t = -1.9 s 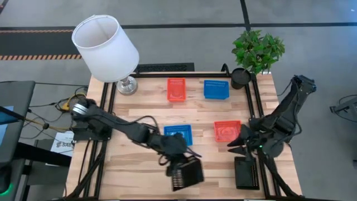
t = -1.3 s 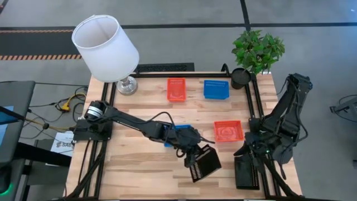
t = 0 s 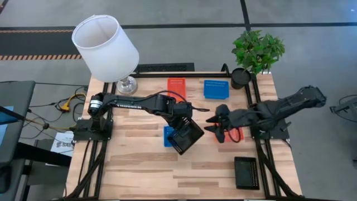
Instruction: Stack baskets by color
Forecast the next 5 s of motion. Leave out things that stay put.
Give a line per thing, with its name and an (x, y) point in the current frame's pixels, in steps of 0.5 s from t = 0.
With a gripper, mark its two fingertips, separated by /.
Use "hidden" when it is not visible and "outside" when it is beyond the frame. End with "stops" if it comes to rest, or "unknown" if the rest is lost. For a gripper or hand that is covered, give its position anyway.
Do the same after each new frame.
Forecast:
black plastic basket: (186, 136) (185, 137) (185, 137) (189, 144) (213, 156) (242, 168) (248, 172) (247, 174) stops
robot's left gripper: (181, 127)/(181, 127) (180, 127)/(180, 127) (181, 128)/(181, 128) (185, 128)/(188, 133) (185, 115)/(187, 125) (186, 111)/(187, 122) (176, 107)/(178, 116) (176, 110)/(178, 119) stops
robot's right gripper: (204, 129)/(206, 122) (196, 130)/(199, 124) (197, 135)/(199, 131) (198, 135)/(198, 135) (224, 149)/(224, 148) (253, 156)/(253, 156) (254, 161)/(253, 161) (252, 162)/(252, 161) (253, 163)/(252, 157) (252, 161)/(251, 157) (251, 161)/(251, 161)

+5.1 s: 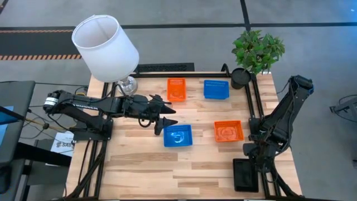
robot's left gripper: (176, 112)/(178, 122) (176, 114)/(178, 123) (176, 114)/(178, 123) (175, 115)/(176, 124) (175, 115)/(177, 124) (175, 116)/(176, 124) (175, 116)/(176, 125) (175, 116)/(176, 125) (173, 115)/(176, 124) (172, 103)/(177, 110) (175, 95)/(176, 104)
robot's right gripper: (251, 161)/(251, 161) (251, 164)/(249, 157) (247, 163)/(247, 155) (245, 162)/(244, 156) (244, 161)/(244, 161) (244, 163)/(244, 162) (245, 166)/(244, 162) (248, 166)/(247, 157) (228, 153)/(230, 146) (218, 143)/(222, 139) (212, 138)/(216, 136)

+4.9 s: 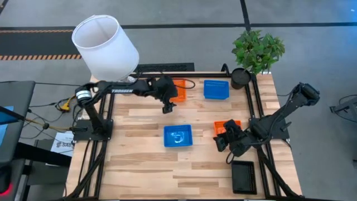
orange plastic basket: (176, 89) (176, 90) (178, 88) (187, 96) (201, 123) (203, 128) (203, 129) (202, 130) (209, 129) (227, 126) (229, 126)
robot's left gripper: (175, 96)/(176, 105) (174, 97)/(174, 105) (173, 99)/(173, 99) (190, 108)/(190, 108) (195, 136)/(195, 136) (192, 139)/(192, 139) (191, 141)/(191, 141) (190, 142)/(190, 142) (194, 131)/(191, 137) (183, 107)/(182, 117) (179, 111)/(179, 120)
robot's right gripper: (213, 138)/(217, 135) (211, 139)/(215, 137) (212, 139)/(215, 136) (217, 135)/(220, 131) (227, 132)/(226, 126) (221, 138)/(219, 131) (214, 138)/(210, 130) (211, 139)/(208, 134) (217, 141)/(217, 140) (230, 135)/(230, 135) (232, 137)/(232, 136)

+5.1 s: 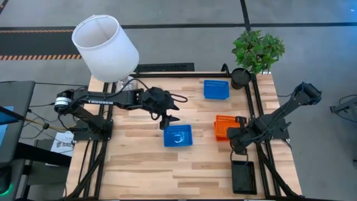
blue plastic basket: (216, 89) (216, 89) (216, 89) (216, 89) (216, 89) (216, 89) (216, 89) (211, 90) (206, 90) (188, 117) (183, 125)
robot's left gripper: (179, 110)/(180, 119) (179, 110)/(180, 119) (179, 110)/(180, 119) (179, 110)/(180, 120) (172, 115)/(173, 124) (160, 117)/(163, 126) (162, 119)/(164, 127) (161, 118)/(164, 126) (154, 112)/(157, 121) stops
robot's right gripper: (232, 137)/(232, 137) (233, 138)/(233, 138) (233, 140)/(233, 137) (232, 141)/(231, 134) (215, 122)/(216, 115) (210, 105)/(212, 97) (213, 100)/(215, 92) (214, 98)/(214, 96) (203, 99)/(203, 99) (185, 127)/(185, 127) (182, 137)/(182, 137)

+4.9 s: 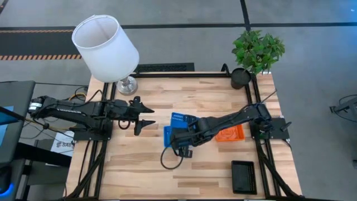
blue plastic basket: (184, 125) (183, 126) (177, 129) (177, 131) (178, 132) stops
robot's left gripper: (155, 112)/(156, 121) (155, 112)/(156, 121) (153, 109)/(154, 118) (152, 110)/(153, 119) (152, 110)/(153, 119) (152, 110)/(153, 119) (155, 113)/(155, 122) (157, 105)/(155, 115) (154, 98)/(153, 110) (154, 95)/(155, 106) (145, 98)/(146, 107)
robot's right gripper: (182, 135)/(182, 135) (180, 137)/(180, 137) (174, 141)/(174, 140) (175, 142)/(175, 142) (177, 143)/(177, 142) (177, 145)/(177, 140) (182, 142)/(182, 133) (190, 132)/(191, 124) (200, 125)/(200, 120) (210, 121)/(209, 118) (215, 119)/(214, 116)

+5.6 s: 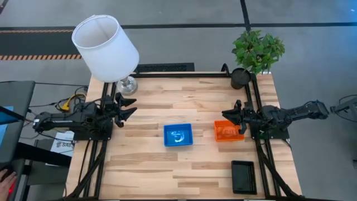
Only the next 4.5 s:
robot's left gripper: (137, 100)/(138, 108) (140, 107)/(140, 114) (140, 110)/(142, 117) (140, 108)/(141, 116) (140, 108)/(141, 116) (140, 108)/(141, 117) (140, 108)/(142, 117) (139, 106)/(140, 115) (139, 107)/(140, 116) (139, 110)/(140, 119)
robot's right gripper: (222, 114)/(222, 112) (223, 112)/(223, 110) (224, 116)/(224, 114) (224, 117)/(224, 114) (224, 116)/(224, 114) (224, 117)/(224, 114) (224, 117)/(224, 114) (224, 119)/(223, 116) (224, 122)/(224, 119) (224, 122)/(224, 119)

